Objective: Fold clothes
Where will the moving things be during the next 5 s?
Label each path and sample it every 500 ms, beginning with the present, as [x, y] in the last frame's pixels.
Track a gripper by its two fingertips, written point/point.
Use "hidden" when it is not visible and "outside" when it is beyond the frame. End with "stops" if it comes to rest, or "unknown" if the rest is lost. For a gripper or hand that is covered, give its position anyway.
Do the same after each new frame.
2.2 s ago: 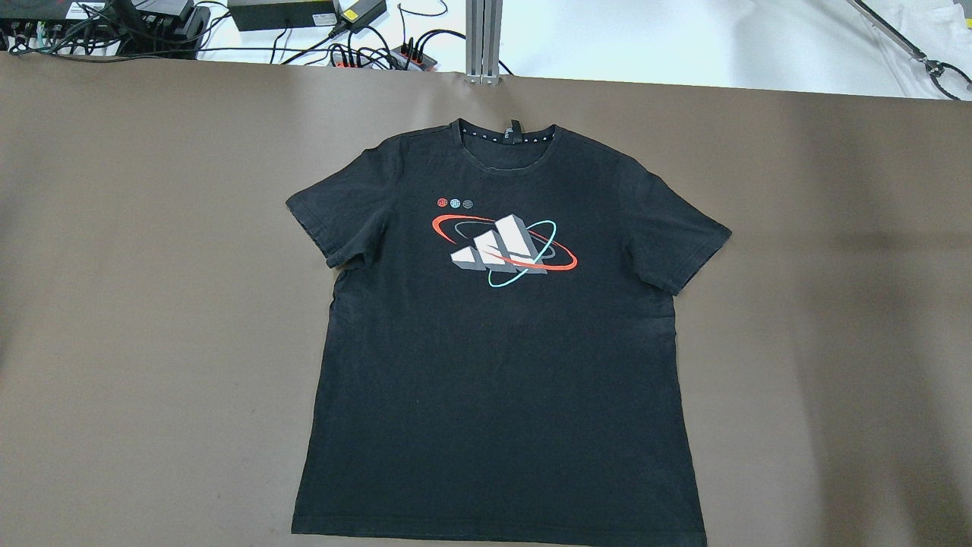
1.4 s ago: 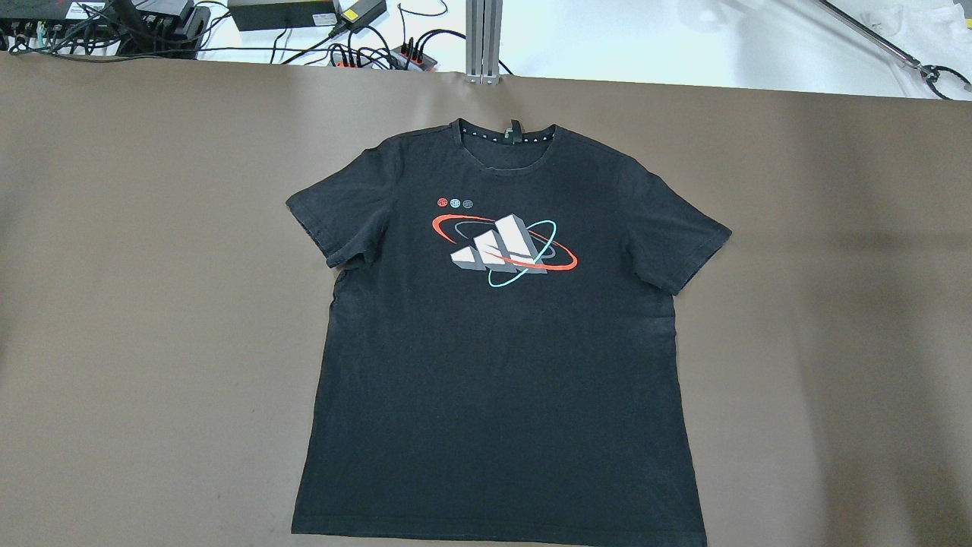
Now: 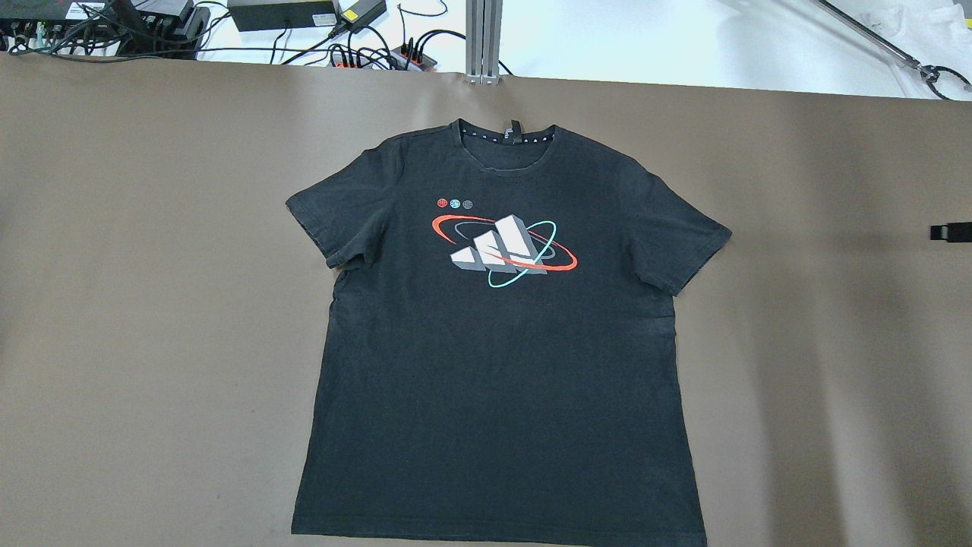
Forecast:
robot's left gripper: outside outside outside outside outside outside outside outside [38, 139]/[86, 146] [187, 154]/[228, 157] [266, 174]/[296, 175]
robot's right gripper: [903, 225]/[950, 224] [752, 218]/[789, 224] [713, 231]/[742, 234] [719, 233]/[732, 233] [708, 215]/[708, 215] [643, 221]/[644, 221] [608, 205]/[609, 205] [608, 209]/[623, 208] [593, 216]/[641, 214] [591, 229]/[639, 227] [595, 233]/[643, 230]

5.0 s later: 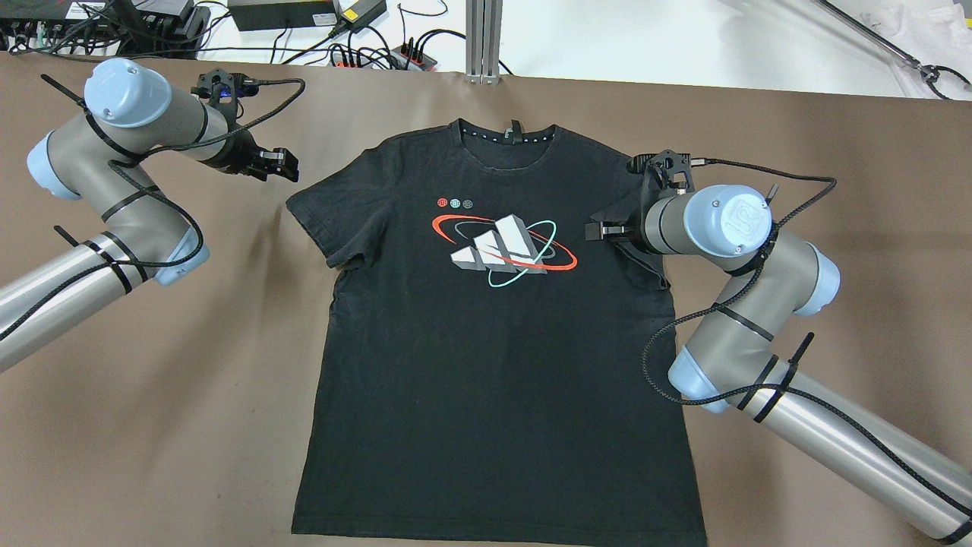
robot's left gripper: [268, 175]/[297, 176] [279, 192]/[303, 193] [284, 196]/[305, 197] [287, 201]/[305, 201] [304, 200]/[305, 200] [352, 178]/[353, 178] [414, 188]/[414, 188] [424, 201]/[425, 200] [419, 210]/[425, 209] [375, 229]/[417, 220] [323, 307]/[372, 291]
robot's right gripper: [595, 233]/[643, 231] [597, 233]/[645, 231] [597, 233]/[645, 230] [597, 233]/[645, 230] [597, 233]/[645, 230] [598, 234]/[646, 231] [604, 238]/[652, 235] [605, 238]/[653, 235] [606, 238]/[654, 236] [609, 240]/[657, 238] [620, 297]/[668, 313]

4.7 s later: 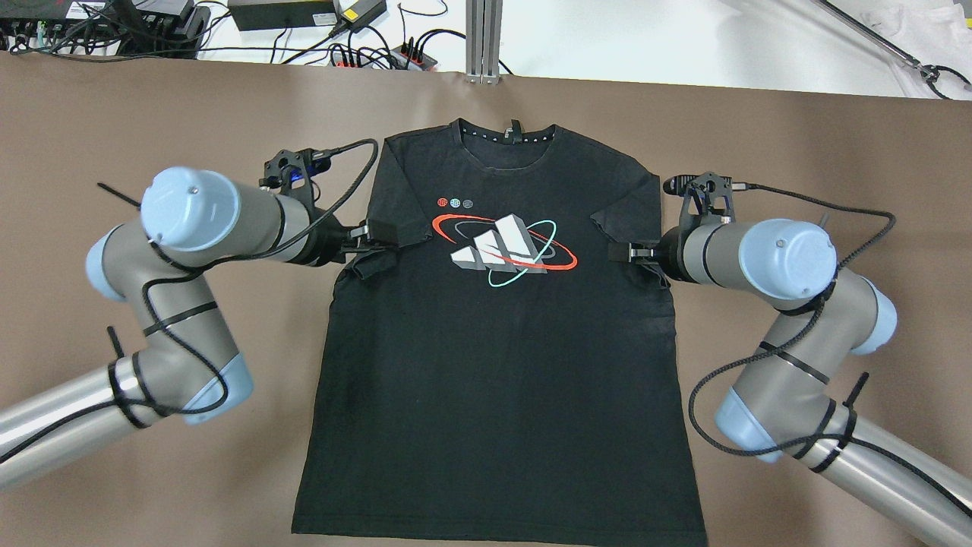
robot's left gripper: [349, 254]/[397, 243] [316, 331]/[365, 314] [291, 381]/[339, 365] [284, 390]/[333, 374] [283, 392]/[333, 375] [262, 468]/[311, 450] [270, 544]/[300, 535] [277, 545]/[305, 540] [289, 539]/[312, 533] [290, 522]/[305, 518] [294, 525]/[295, 524]
robot's right gripper: [614, 250]/[663, 250] [627, 339]/[675, 360] [659, 472]/[709, 497] [682, 535]/outside [696, 545]/outside outside stops

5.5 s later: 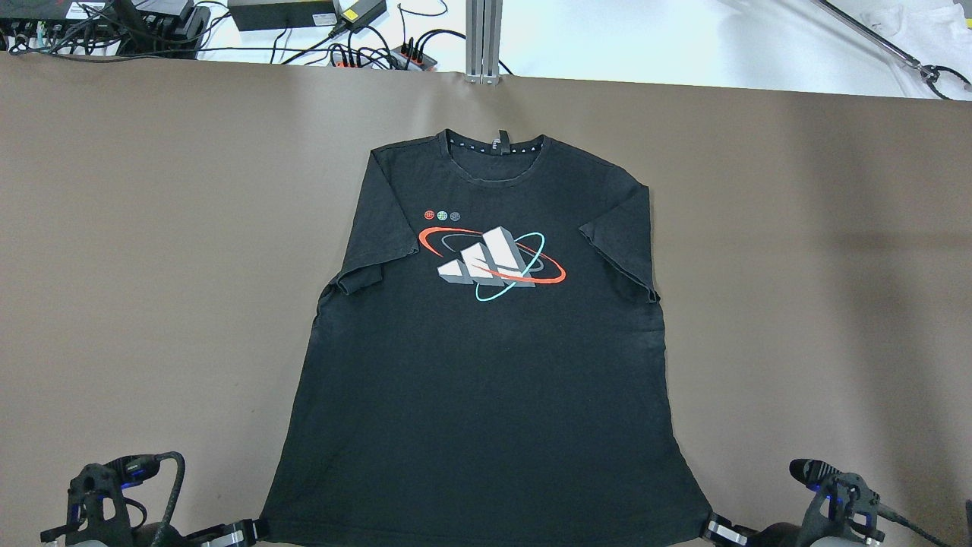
black printed T-shirt: [491, 357] [494, 341] [500, 282] [503, 257] [505, 239] [505, 234] stops
robot's left gripper: [266, 526]/[268, 525] [291, 445]/[292, 444] [326, 297]/[327, 296] [309, 214]/[311, 214] [315, 192]/[317, 191] [342, 166]/[343, 165] [346, 147]/[354, 144] [334, 148]/[360, 136] [329, 151]/[360, 136] [334, 152]/[365, 137] [340, 152]/[371, 136]
robot's right gripper: [709, 533]/[710, 534] [701, 473]/[702, 474] [695, 321]/[696, 322] [711, 221]/[713, 222] [700, 187]/[701, 187] [680, 171]/[682, 171] [675, 168]/[677, 168] [642, 170]/[668, 179] [639, 265]/[671, 276] [648, 299]/[680, 310] [659, 307]/[690, 317]

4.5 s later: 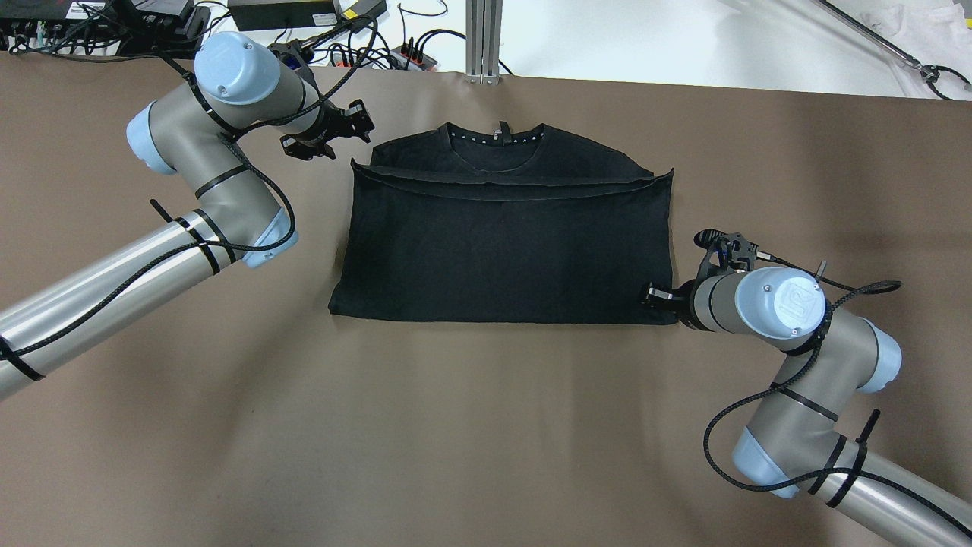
black printed T-shirt: [504, 229] [504, 229] [506, 233] [527, 286] [536, 388] [536, 389] [536, 389] [536, 389] [532, 384] [487, 347] [467, 297]
robot's left gripper: [334, 152]/[366, 137] [341, 152]/[372, 136] [354, 155]/[386, 139] [365, 158]/[397, 142] [373, 163]/[405, 147] [366, 191]/[397, 172] [326, 295]/[358, 277] [333, 318]/[362, 303] [342, 286]/[346, 285] [324, 225]/[325, 225] [381, 125]/[382, 125]
robot's right gripper: [649, 300]/[681, 311] [660, 307]/[689, 317] [667, 312]/[669, 312] [668, 409]/[669, 410] outside outside [546, 515]/[603, 540] [549, 497]/[605, 523] [552, 487]/[607, 513] [552, 470]/[606, 496] [551, 453]/[604, 479]

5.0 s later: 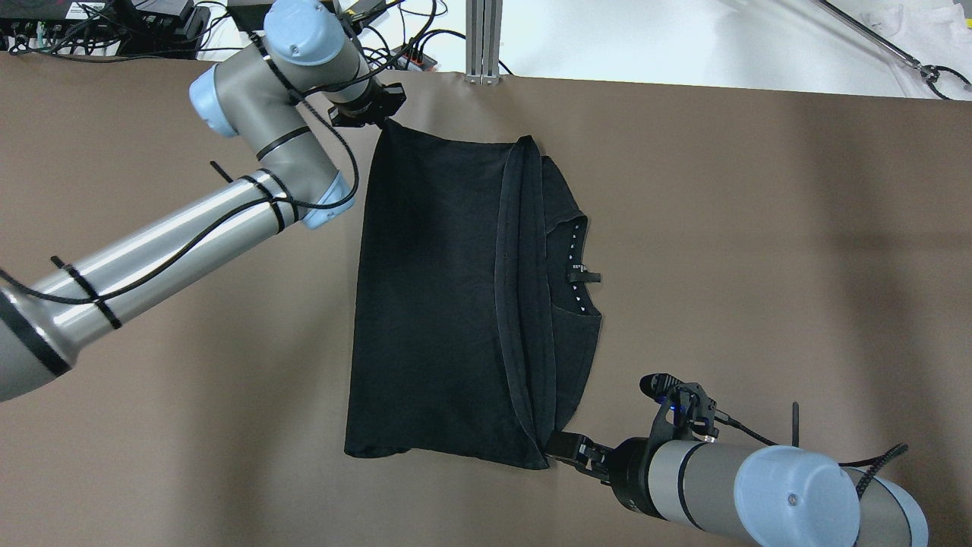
black printed T-shirt: [466, 295] [463, 286] [462, 288] [462, 289] [462, 289] [462, 289] [467, 296] [490, 324] [502, 338] stops
robot's left gripper: [385, 121]/[385, 121] [406, 100]/[406, 99] [375, 118]/[403, 108] [358, 127]/[405, 110] stops
robot's right gripper: [551, 452]/[604, 477] [541, 432]/[593, 458] [509, 411]/[565, 427] [496, 404]/[530, 400] [494, 399]/[519, 394] [498, 401]/[520, 395] [513, 399]/[514, 399] [574, 442]/[574, 442] [605, 468]/[624, 463] [570, 421]/[628, 404] [552, 373]/[603, 357]

